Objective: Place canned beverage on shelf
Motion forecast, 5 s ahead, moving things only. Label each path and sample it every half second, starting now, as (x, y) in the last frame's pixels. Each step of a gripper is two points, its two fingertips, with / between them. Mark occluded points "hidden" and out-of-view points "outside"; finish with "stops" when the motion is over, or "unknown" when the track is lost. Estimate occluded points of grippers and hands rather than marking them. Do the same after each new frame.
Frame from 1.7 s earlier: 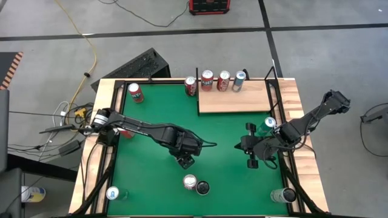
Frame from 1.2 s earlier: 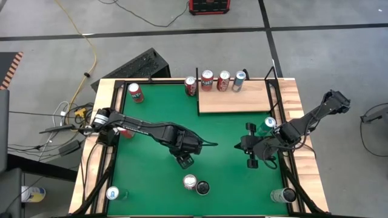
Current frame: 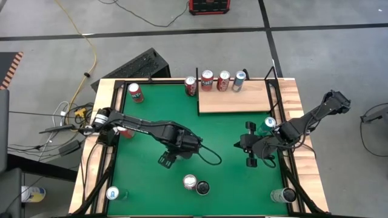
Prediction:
silver can with black top: hidden hidden hidden hidden hidden hidden hidden (203, 137) (210, 136) (207, 134) (211, 135)
robot's left gripper: (179, 146)/(174, 155) (183, 142)/(177, 156) (171, 137)/(176, 152) (170, 136)/(174, 151) (170, 137)/(174, 152) (169, 139)/(171, 153) (176, 136)/(178, 145) (196, 123)/(199, 132) (205, 125)/(207, 134) (202, 126)/(203, 136) (205, 122)/(206, 137)
robot's right gripper: (234, 146)/(234, 146) (234, 146)/(234, 146) (234, 146)/(234, 146) (235, 148)/(235, 147) (235, 148)/(235, 147) (235, 148)/(235, 147) (235, 147)/(235, 146) (237, 129)/(238, 128) (236, 120)/(236, 119) stops

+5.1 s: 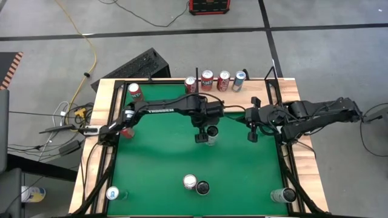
robot's left gripper: (203, 121)/(204, 137) (188, 105)/(189, 124) (148, 96)/(155, 114) (149, 110)/(150, 126) (155, 122)/(154, 138) (155, 124)/(155, 139) (154, 123)/(156, 137) stops
robot's right gripper: (236, 120)/(236, 119) (233, 120)/(233, 119) (223, 127)/(224, 118) (215, 131)/(216, 120) (212, 133)/(213, 123) (212, 134)/(213, 124) (210, 133)/(211, 123) (210, 133)/(212, 121) (210, 137)/(213, 122) (209, 137)/(212, 123) (211, 136)/(213, 125)

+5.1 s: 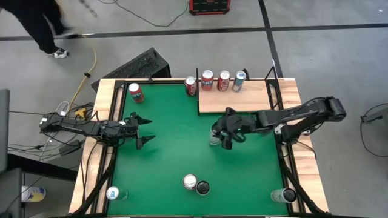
silver can with black top: (216, 135) (233, 114) (245, 94) (255, 82) stops
robot's right gripper: (213, 135)/(215, 124) (231, 112)/(235, 102) (241, 92)/(247, 84) (250, 83)/(257, 76) (251, 74)/(258, 68) (252, 75)/(259, 69) (252, 76)/(259, 69) (252, 76)/(260, 69) (251, 76)/(260, 68) (252, 71)/(262, 62) (250, 84)/(252, 83)

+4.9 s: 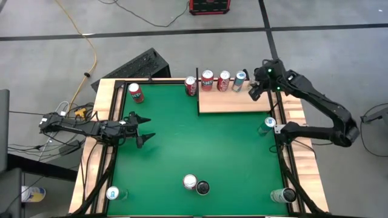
robot's left gripper: (152, 120)/(156, 134) (152, 120)/(156, 134) (152, 120)/(156, 134) (152, 120)/(156, 134) (152, 120)/(156, 134) (151, 120)/(156, 129) (153, 116)/(153, 125) (139, 112)/(145, 124) (127, 116)/(135, 130) (121, 117)/(129, 130) (116, 119)/(125, 132)
robot's right gripper: (250, 85)/(255, 80) (254, 82)/(254, 82) (254, 81)/(255, 81) (257, 80)/(257, 80) (257, 91)/(257, 91) (236, 124)/(236, 124) (231, 141)/(231, 141) (225, 142)/(225, 142) (224, 147)/(224, 146) stops

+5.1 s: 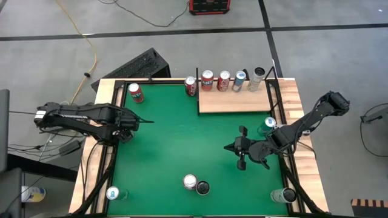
red Fanta can: (125, 130) (125, 130) (124, 130) (133, 127) (166, 131) (187, 141) (187, 143) stops
robot's left gripper: (117, 120)/(126, 133) (123, 120)/(131, 132) (120, 122)/(127, 133) (129, 121)/(134, 130) (165, 123)/(169, 133) (185, 130)/(189, 141) (187, 134)/(191, 147) (188, 124)/(193, 139) (172, 104)/(179, 122) (156, 116)/(162, 134) (159, 132)/(157, 149)
robot's right gripper: (224, 148)/(224, 148) (224, 149)/(224, 149) (225, 149)/(225, 149) (224, 146)/(224, 146) (224, 146)/(224, 146) (225, 150)/(225, 150) (225, 150)/(225, 150) (225, 150)/(225, 150) (215, 147)/(215, 147) (199, 144)/(199, 143) (194, 145)/(196, 135)

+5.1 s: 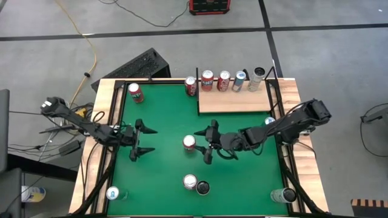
red Fanta can: (189, 144) (189, 144) (189, 144) (189, 144) (190, 144) (206, 128) (210, 109) (209, 102) (208, 98) stops
robot's right gripper: (191, 146)/(194, 134) (185, 145)/(190, 132) (183, 145)/(190, 133) (184, 145)/(190, 133) (185, 144)/(190, 134) (201, 130)/(205, 119) (209, 109)/(210, 98) (208, 101)/(208, 91) (205, 97)/(207, 88) (207, 97)/(208, 88) (207, 96)/(209, 84)

